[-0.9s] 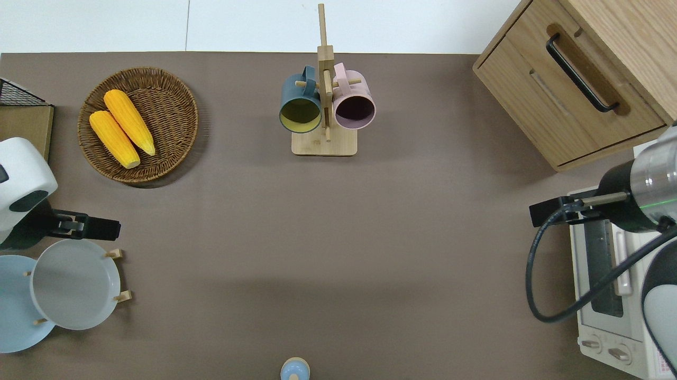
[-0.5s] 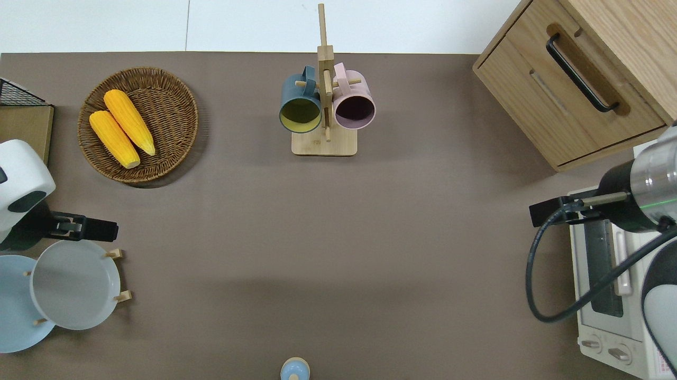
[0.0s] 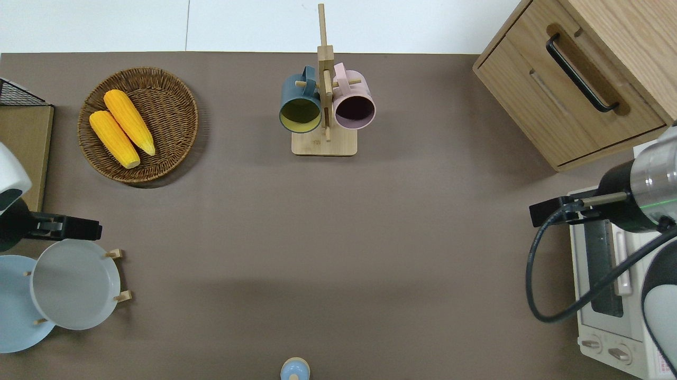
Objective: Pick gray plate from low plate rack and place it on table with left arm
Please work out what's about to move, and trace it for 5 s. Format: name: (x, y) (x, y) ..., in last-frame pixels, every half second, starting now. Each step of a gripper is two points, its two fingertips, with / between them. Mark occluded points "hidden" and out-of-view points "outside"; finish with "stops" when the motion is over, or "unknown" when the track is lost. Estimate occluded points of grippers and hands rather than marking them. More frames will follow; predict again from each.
gray plate: (75, 284) (75, 284) (75, 284) (75, 284) (75, 284) (75, 284) (77, 284) (76, 281) (62, 274) (60, 271) (104, 267)
robot's left gripper: (98, 234)/(42, 231) (50, 243)/outside (22, 276)/outside (47, 289)/outside (67, 289)/(18, 291) (66, 288)/(34, 290) (54, 288)/(49, 288) (54, 286)/(49, 286) (38, 277)/(31, 277) (32, 275)/(25, 275) (75, 271)/(70, 273)

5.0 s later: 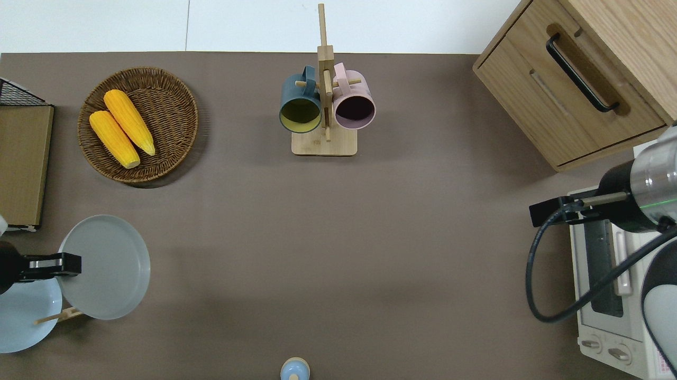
gray plate: (104, 267) (154, 269) (172, 271) (188, 272) (197, 276) (205, 278) (213, 276) (223, 279) stops
robot's left gripper: (75, 271)/(70, 273) (130, 273)/(125, 274) (161, 272)/(156, 273) (166, 275)/(162, 277) (177, 281)/(173, 282) (180, 280)/(176, 280) (188, 278)/(184, 278) (196, 283)/(186, 284) (207, 283)/(175, 285) (195, 269)/(160, 270) (168, 245)/(126, 243)

